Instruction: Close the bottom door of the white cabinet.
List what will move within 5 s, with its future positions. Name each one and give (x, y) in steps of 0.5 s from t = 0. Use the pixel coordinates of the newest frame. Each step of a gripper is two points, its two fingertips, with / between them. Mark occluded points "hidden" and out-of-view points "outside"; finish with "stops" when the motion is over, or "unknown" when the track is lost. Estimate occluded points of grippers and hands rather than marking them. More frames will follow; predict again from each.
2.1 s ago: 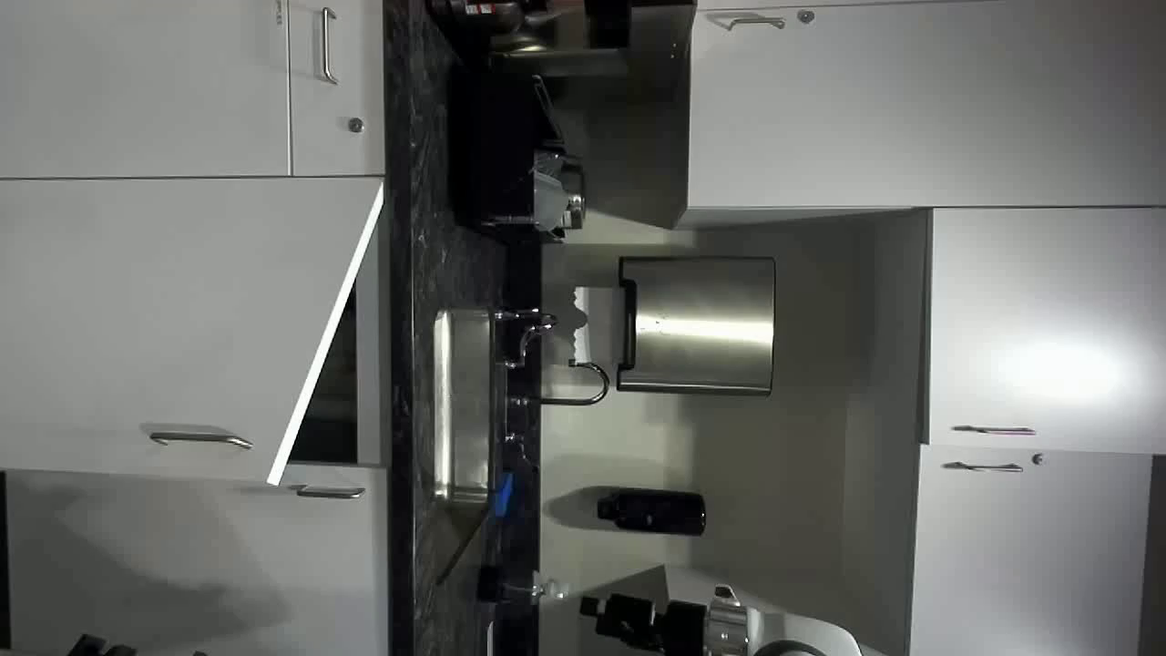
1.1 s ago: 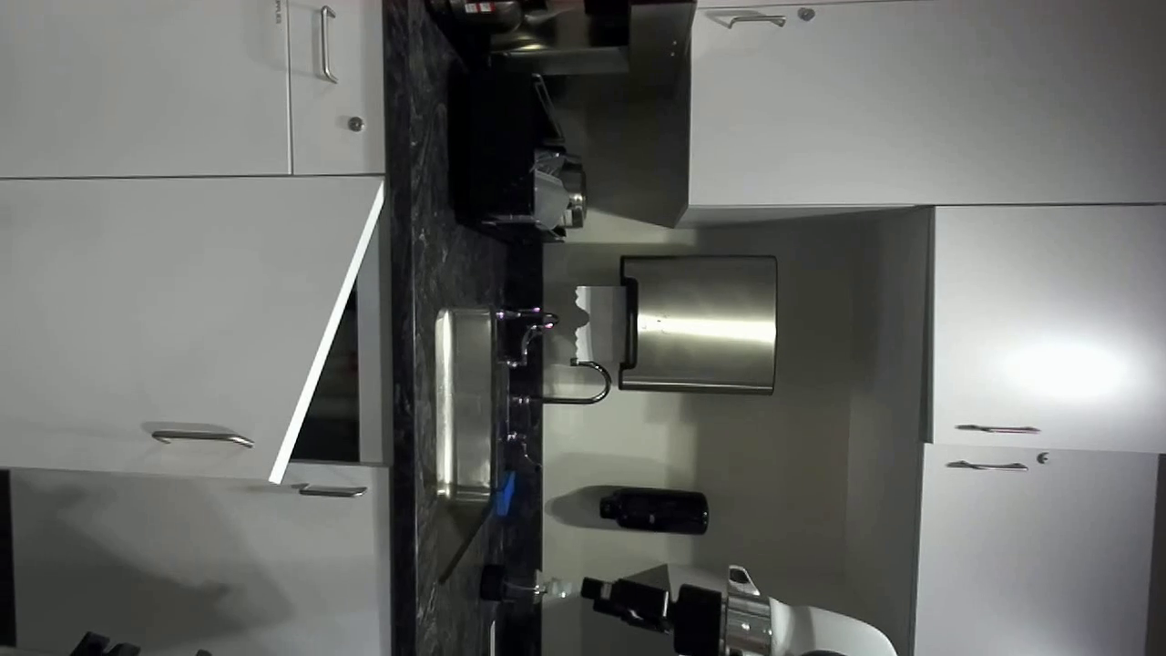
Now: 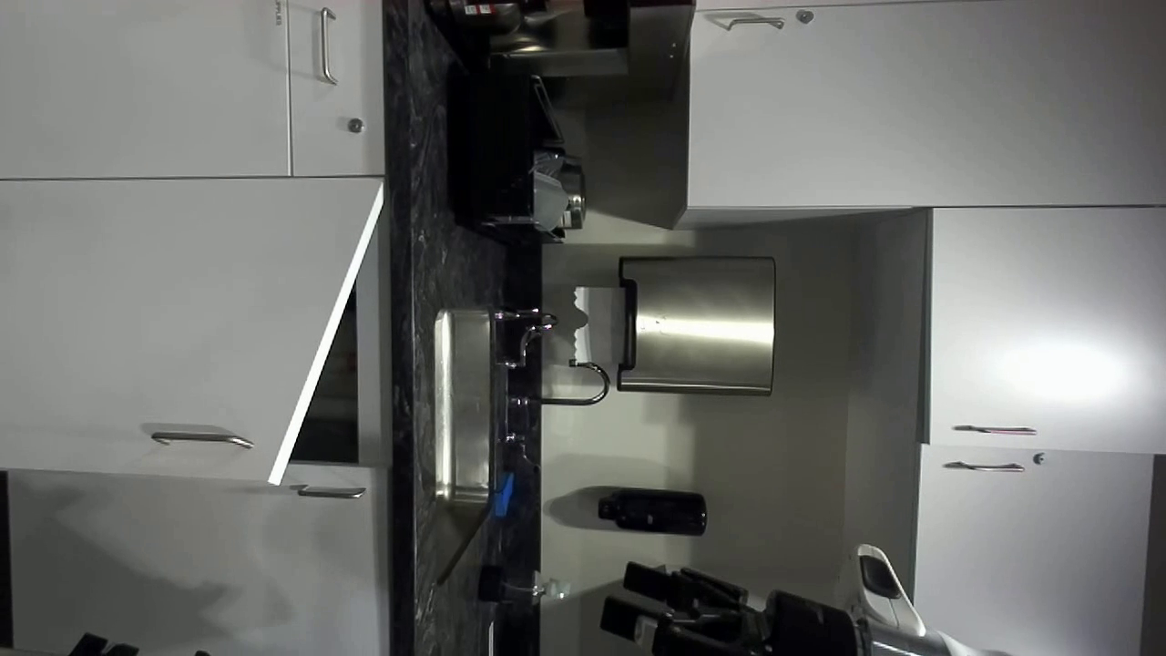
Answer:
gripper: (626, 571)/(606, 606) (591, 506)/(550, 536) (590, 502)/(548, 532) (543, 461)/(468, 494) (471, 425)/(371, 457) (374, 397)/(264, 437) (273, 394)/(155, 437) (256, 386)/(135, 426) (242, 378)/(128, 417) (224, 353)/(116, 389) (240, 356)/(141, 391)

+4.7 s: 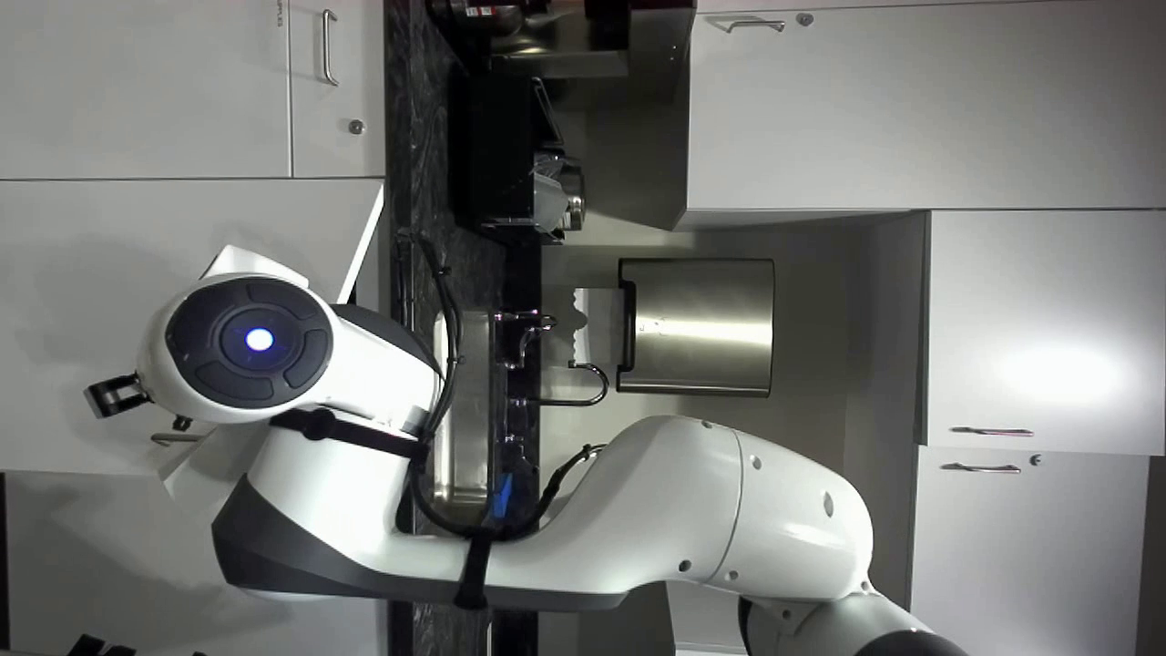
white cabinet door with metal handle: (138, 317) (138, 317) (138, 317) (138, 317) (142, 318) (155, 320) (170, 320) (179, 319) (183, 319) stops
gripper: (237, 353)/(136, 389) (238, 356)/(139, 392) (240, 358)/(169, 383) (231, 372)/(216, 378) (235, 385)/(234, 386) (269, 402)/(269, 402) (295, 406)/(294, 406) (310, 413)/(309, 413) (327, 431)/(326, 430) (338, 444)/(337, 444) (339, 441)/(338, 441)

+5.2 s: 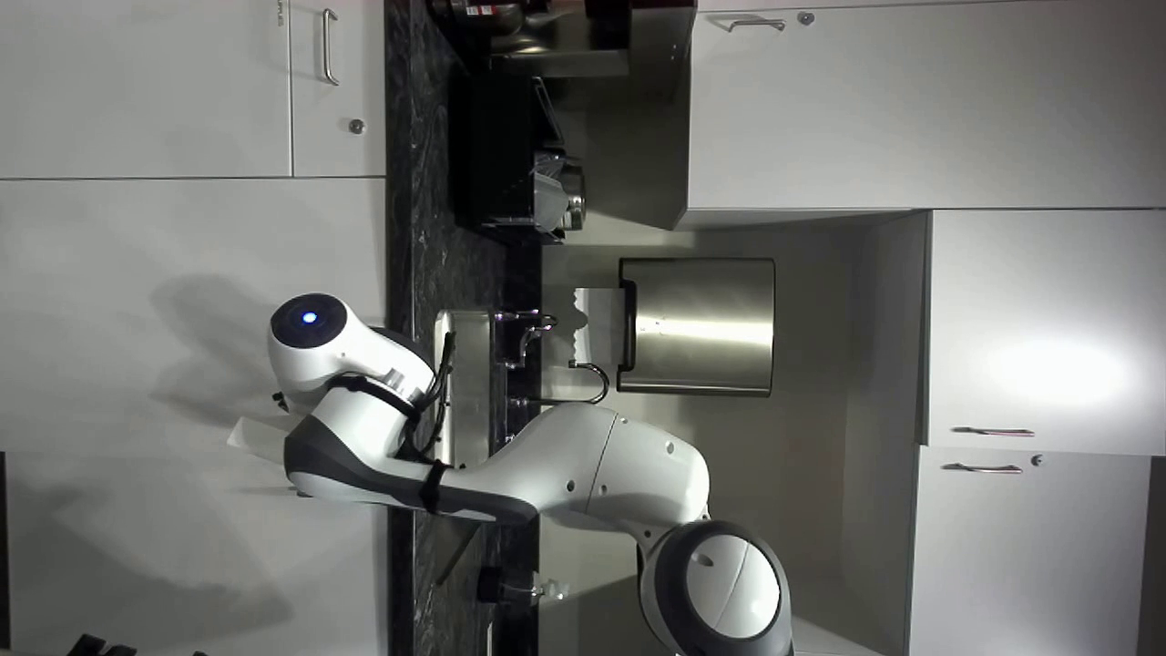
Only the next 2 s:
gripper: (328, 431)/(328, 431) (301, 441)/(300, 441) (311, 484)/(310, 484) (346, 500)/(345, 500) (396, 509)/(395, 508)

